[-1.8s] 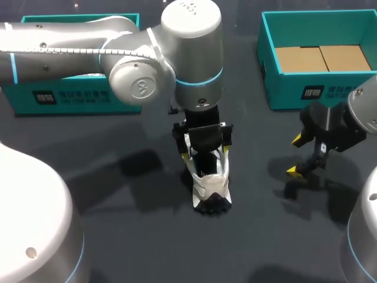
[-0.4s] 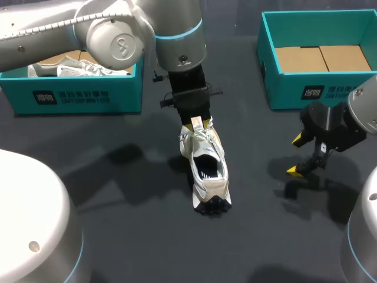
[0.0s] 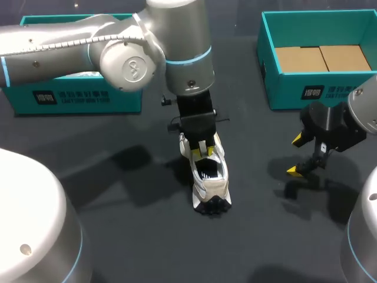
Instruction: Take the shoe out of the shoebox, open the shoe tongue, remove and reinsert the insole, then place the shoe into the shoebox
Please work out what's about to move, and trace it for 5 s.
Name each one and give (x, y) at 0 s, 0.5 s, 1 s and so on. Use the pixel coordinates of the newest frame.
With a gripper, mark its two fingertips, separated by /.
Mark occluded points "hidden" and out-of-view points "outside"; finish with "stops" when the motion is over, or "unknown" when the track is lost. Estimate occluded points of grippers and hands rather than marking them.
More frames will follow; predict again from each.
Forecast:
robot's left gripper: (207, 153)/(200, 154) (209, 152)/(203, 153) (214, 158)/(207, 159) (212, 139)/(185, 147) (212, 135)/(180, 152) (210, 144)/(189, 171) (202, 145)/(199, 178) (210, 162)/(214, 194) (212, 179)/(219, 210) (211, 190)/(217, 215) (212, 193)/(217, 212)

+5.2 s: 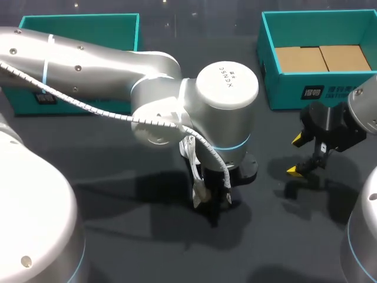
beige and white sneaker: (206, 166) (203, 154) (194, 116) (176, 77) (151, 48) (121, 20) (101, 12) (78, 6) (49, 3) (45, 3) (56, 2)
robot's left gripper: (213, 195)/(217, 209) (215, 197)/(216, 202) (203, 163)/(203, 169) (176, 115)/(177, 120) (168, 109)/(168, 115) (118, 59)/(118, 64) (93, 48)/(92, 52) (70, 38)/(70, 42) (35, 12)/(33, 16) (24, 5)/(21, 8) (18, 1)/(13, 4)

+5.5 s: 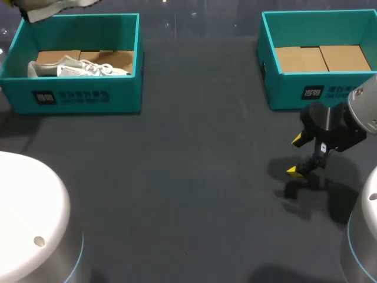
beige and white sneaker: (66, 1) (70, 7) (74, 12) (78, 18) (81, 28) (84, 38) (85, 45) (86, 49) (87, 52) stops
robot's left gripper: (18, 3)/(12, 5) (18, 6)/(13, 6) (28, 21)/(22, 20) (30, 23)/(25, 23) (34, 35)/(28, 35) (39, 41)/(33, 40) (43, 46)/(37, 46) (46, 52)/(40, 51) (55, 52)/(38, 50) (56, 37)/(29, 37) (47, 30)/(18, 31)

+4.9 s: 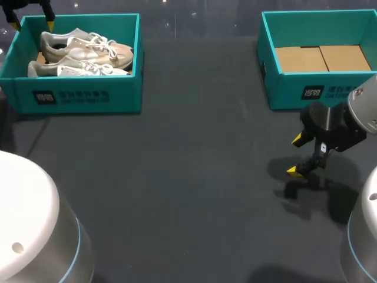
white and navy sneaker: (80, 78) (80, 78) (80, 78) (80, 78) (80, 78) (80, 78) (81, 77) (74, 66) (65, 53) (57, 38) (59, 24)
robot's left gripper: (49, 30)/(21, 30) (43, 35)/(14, 35) (43, 45)/(13, 47) (46, 63)/(17, 64) (47, 74)/(20, 75) (48, 80)/(27, 81) (40, 82)/(29, 82) (37, 80)/(31, 80) (24, 66)/(21, 66) (11, 43)/(8, 43) (6, 27)/(2, 26)

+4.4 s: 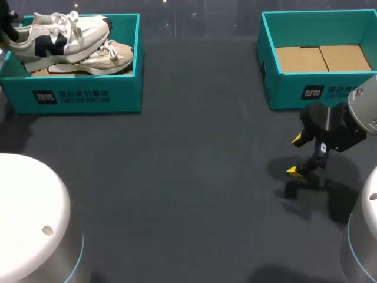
white and navy sneaker: (58, 42) (55, 21) (76, 37) (94, 64) (118, 97) (143, 127) (160, 141) (177, 153) (194, 166) (199, 173) (200, 175)
robot's left gripper: (14, 50)/(11, 49) (5, 26)/(2, 26) (23, 41)/(20, 41) (42, 68)/(38, 68) (53, 90)/(49, 89) (87, 131)/(83, 130) (96, 131)/(92, 130) (124, 149)/(121, 147) (139, 157)/(136, 156) (143, 160)/(139, 159) (144, 163)/(140, 161)

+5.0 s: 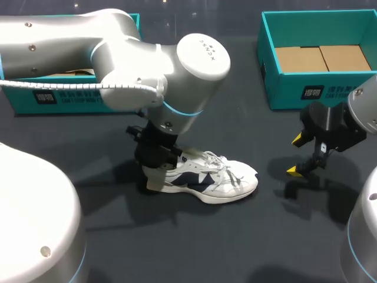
robot's left gripper: (144, 163)/(140, 161) (158, 160)/(130, 153) (141, 149)/(104, 154) (133, 144)/(98, 157) (125, 134)/(96, 155) (114, 149)/(91, 174) (111, 152)/(91, 179) (95, 158)/(82, 185) (93, 157)/(81, 183) (98, 157)/(88, 183) (112, 156)/(104, 181)

